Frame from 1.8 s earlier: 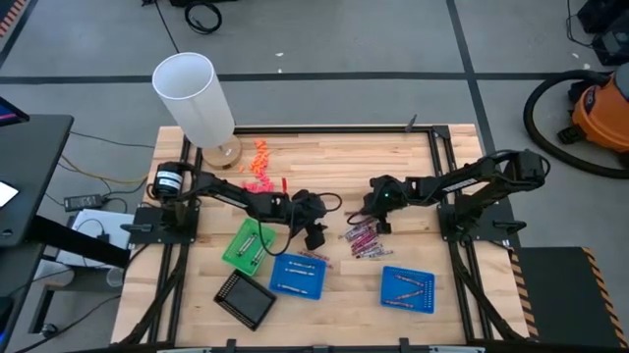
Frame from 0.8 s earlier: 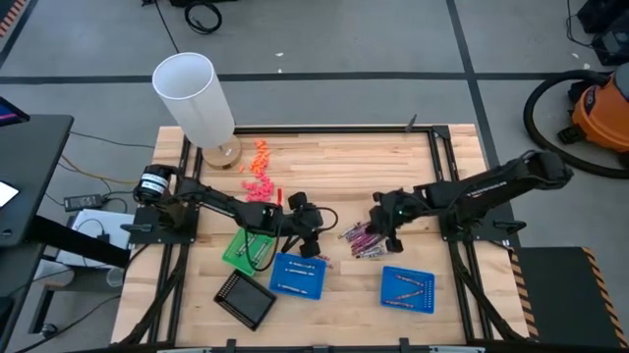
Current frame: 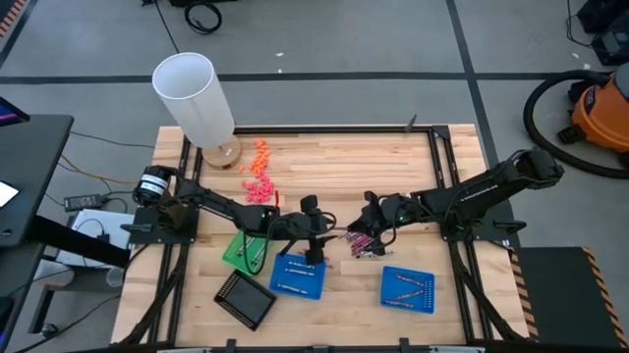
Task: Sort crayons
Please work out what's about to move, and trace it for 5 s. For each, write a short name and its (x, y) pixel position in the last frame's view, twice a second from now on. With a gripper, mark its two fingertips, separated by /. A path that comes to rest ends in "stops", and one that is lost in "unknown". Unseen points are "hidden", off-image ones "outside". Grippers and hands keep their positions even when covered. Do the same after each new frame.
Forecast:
pink crayon: (341, 228) (339, 229) (314, 257) (282, 291) (262, 312) hidden hidden hidden hidden (242, 305) (245, 301)
robot's left gripper: (336, 223)/(337, 236) (337, 226)/(338, 231) (327, 229)/(327, 231) (284, 279)/(284, 280) (245, 313)/(246, 315) (240, 303)/(241, 305) (245, 306)/(247, 311) (258, 301)/(261, 308) (290, 259)/(292, 267) (319, 235)/(321, 243) (341, 225)/(344, 233)
robot's right gripper: (348, 230)/(348, 228) (348, 230)/(348, 228) (352, 238)/(351, 231) (349, 225)/(349, 217) (347, 220)/(347, 212) (346, 217)/(345, 209) (346, 218)/(345, 211) (346, 219)/(345, 211) (347, 223)/(345, 215) (344, 218)/(343, 211) (352, 205)/(353, 198)

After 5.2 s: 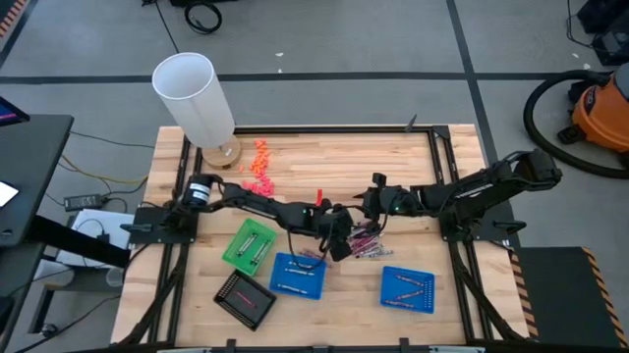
robot's left gripper: (343, 227)/(347, 234) (342, 231)/(345, 239) (341, 229)/(341, 231) (324, 224)/(324, 224) (281, 236)/(281, 236) (247, 251)/(247, 251) (240, 247)/(241, 248) (248, 241)/(253, 250) (269, 233)/(272, 242) (299, 241)/(298, 251) (312, 242)/(310, 251)
robot's right gripper: (353, 205)/(354, 198) (352, 206)/(353, 198) (353, 206)/(354, 199) (356, 206)/(357, 199) (356, 211)/(356, 204) (355, 212)/(356, 204) (353, 211)/(354, 204) (353, 211)/(354, 204) (351, 221)/(351, 214) (351, 228)/(351, 220) (357, 234)/(357, 227)

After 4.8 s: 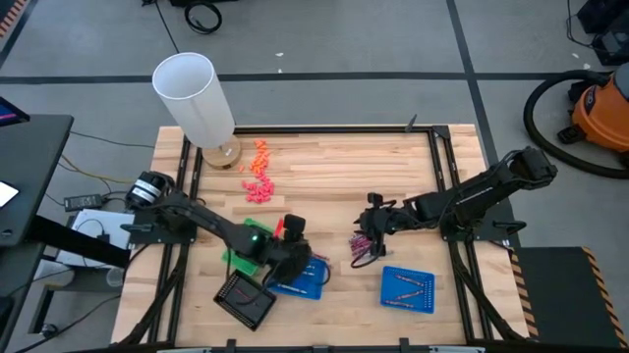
magenta crayon: (363, 237) (363, 237) (363, 237) (363, 237) (365, 231) (365, 223) (358, 219) (347, 221) (342, 222) stops
robot's left gripper: (308, 241)/(306, 250) (321, 240)/(319, 250) (338, 226)/(337, 236) (336, 225)/(335, 235) (336, 224)/(335, 234) (320, 224)/(319, 233) (321, 222)/(321, 232) (331, 214)/(332, 229) (333, 215)/(334, 227) stops
robot's right gripper: (355, 231)/(355, 224) (364, 237)/(364, 230) (367, 231)/(366, 224) (374, 224)/(373, 217) (377, 225)/(377, 219) (377, 224)/(377, 223) (368, 219)/(368, 217) (354, 223)/(354, 222) (349, 224)/(349, 223) stops

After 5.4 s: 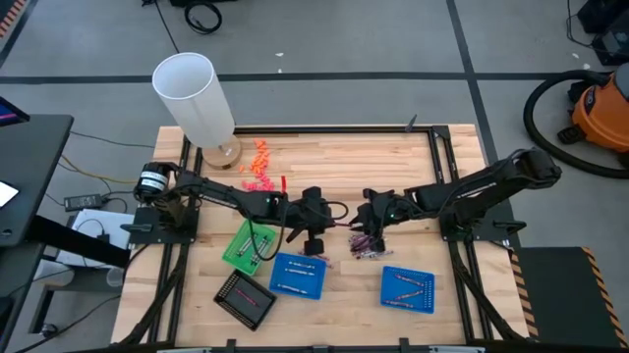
pink crayon: (246, 297) (246, 297) (246, 297) (246, 297) hidden hidden (230, 295) (239, 296) (243, 299) (248, 302) hidden
magenta crayon: (342, 225) (339, 232) (338, 265) (293, 298) hidden hidden hidden hidden hidden hidden hidden
black basket: (245, 300) (245, 300) (245, 300) (245, 300) (229, 296) (219, 292) (223, 292) (230, 291) (236, 296) (242, 300) (241, 301)
robot's left gripper: (334, 222)/(334, 224) (332, 231)/(332, 233) (332, 262)/(332, 264) (288, 294)/(288, 296) (251, 295)/(252, 297) (233, 302)/(234, 303) (219, 293)/(219, 295) (241, 306)/(241, 308) (239, 304)/(240, 306) (241, 300)/(244, 309) (279, 270)/(281, 280)
robot's right gripper: (350, 231)/(350, 226) (362, 229)/(362, 223) (366, 226)/(366, 220) (361, 233)/(361, 227) (356, 234)/(355, 228) stops

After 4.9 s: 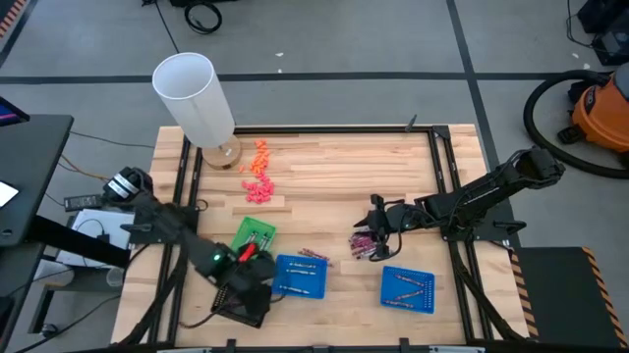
robot's left gripper: (271, 277)/(273, 286) (301, 239)/(303, 248) (313, 233)/(314, 242) (331, 219)/(332, 228) (348, 215)/(350, 223) (347, 215)/(349, 222) (343, 222)/(343, 222) (323, 222)/(323, 222) (289, 234)/(289, 234) (265, 253)/(265, 254) (257, 276)/(258, 276)
robot's right gripper: (354, 233)/(354, 227) (355, 238)/(354, 232) (354, 235)/(354, 229) (357, 228)/(356, 222) (364, 218)/(365, 213) (368, 221)/(368, 215) (368, 222)/(369, 216) stops

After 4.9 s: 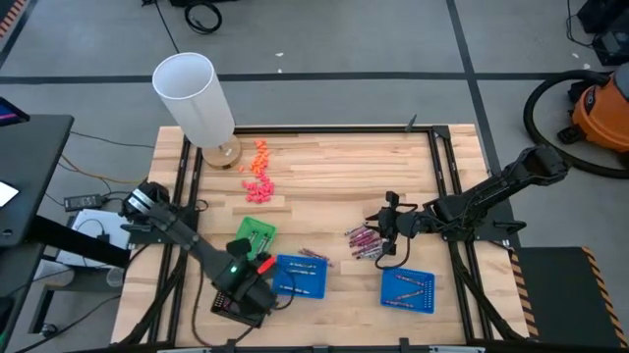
robot's left gripper: (253, 276)/(253, 276) (287, 271)/(287, 272) (292, 272)/(292, 275) (292, 271)/(293, 277) (310, 266)/(310, 271) (326, 238)/(326, 242) (335, 234)/(336, 238) (351, 225)/(353, 233) (353, 222)/(356, 229) (349, 223)/(352, 230) (345, 223)/(348, 231)

